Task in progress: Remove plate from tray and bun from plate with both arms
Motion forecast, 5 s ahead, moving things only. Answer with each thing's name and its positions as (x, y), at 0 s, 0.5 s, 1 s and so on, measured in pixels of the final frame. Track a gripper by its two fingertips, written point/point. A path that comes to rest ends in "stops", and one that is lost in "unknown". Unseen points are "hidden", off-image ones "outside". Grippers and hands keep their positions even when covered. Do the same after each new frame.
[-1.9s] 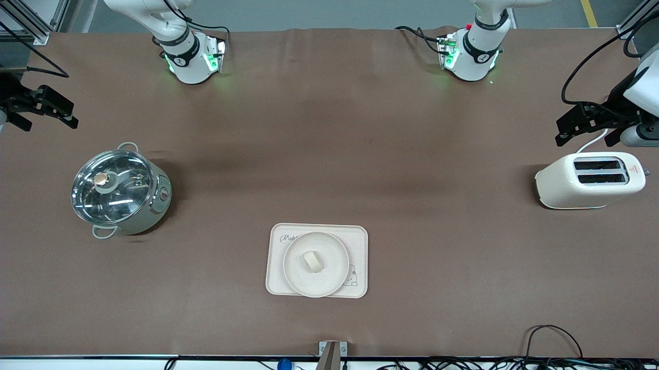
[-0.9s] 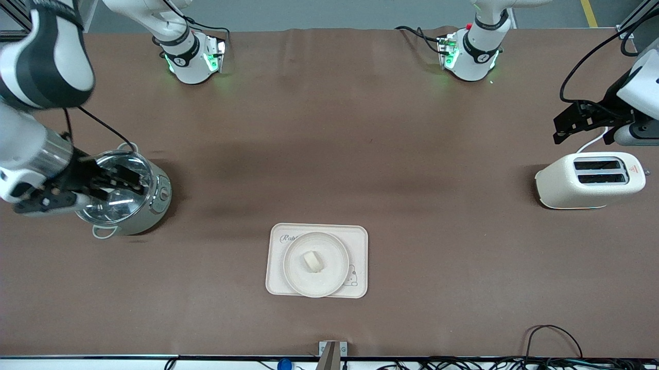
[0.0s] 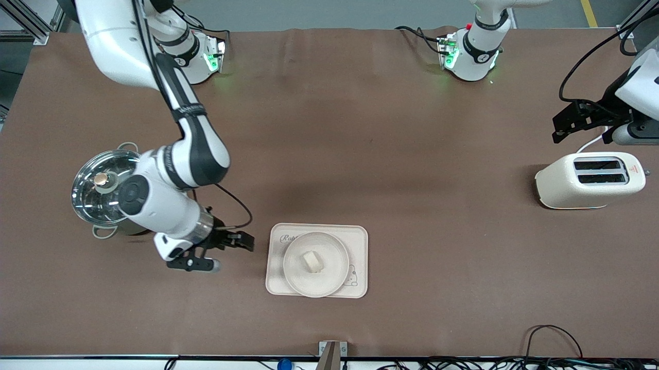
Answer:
round cream plate: (316, 264) (316, 264) (316, 264) (316, 264) (316, 264) (317, 260) (319, 246) (324, 222) (331, 197) (332, 183) (328, 184)
small white bun: (313, 262) (313, 262) (313, 262) (313, 262) (313, 262) (314, 257) (315, 244) (320, 220) (327, 195) (328, 182) (324, 184)
robot's left gripper: (557, 139)/(603, 139) (557, 139)/(603, 139) (557, 139)/(603, 139) (557, 139)/(603, 139) (557, 139)/(603, 139) (557, 139)/(603, 139) (557, 139)/(603, 139) (558, 139)/(603, 139) (558, 139)/(603, 139) (558, 139)/(603, 139) (517, 134)/(560, 133)
robot's right gripper: (224, 247)/(251, 248) (263, 264)/(280, 266) (278, 262)/(291, 264) (283, 261)/(288, 262) (285, 261)/(287, 261) (286, 259)/(287, 259) (284, 250)/(286, 250) (303, 216)/(304, 216) (312, 186)/(313, 186) (298, 189)/(302, 188) (256, 196)/(279, 192)

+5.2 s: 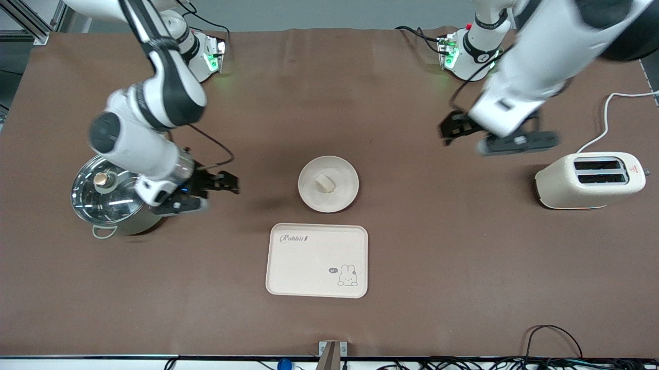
small white bun: (324, 184) (324, 184) hidden hidden hidden hidden hidden hidden (486, 245) stops
robot's left gripper: (446, 143)/(485, 140) (346, 189)/(377, 183) (317, 196)/(340, 185) (313, 195)/(334, 183) (321, 191)/(328, 188) (364, 208)/(367, 207) (454, 237)/(457, 238) (479, 250)/(495, 254) (485, 258)/(517, 267) (539, 231)/(583, 240) (581, 154)/(629, 159)
robot's right gripper: (207, 195)/(236, 191) (116, 165)/(152, 163) (45, 142)/(86, 137) (32, 143)/(75, 138) (31, 146)/(75, 141) stops

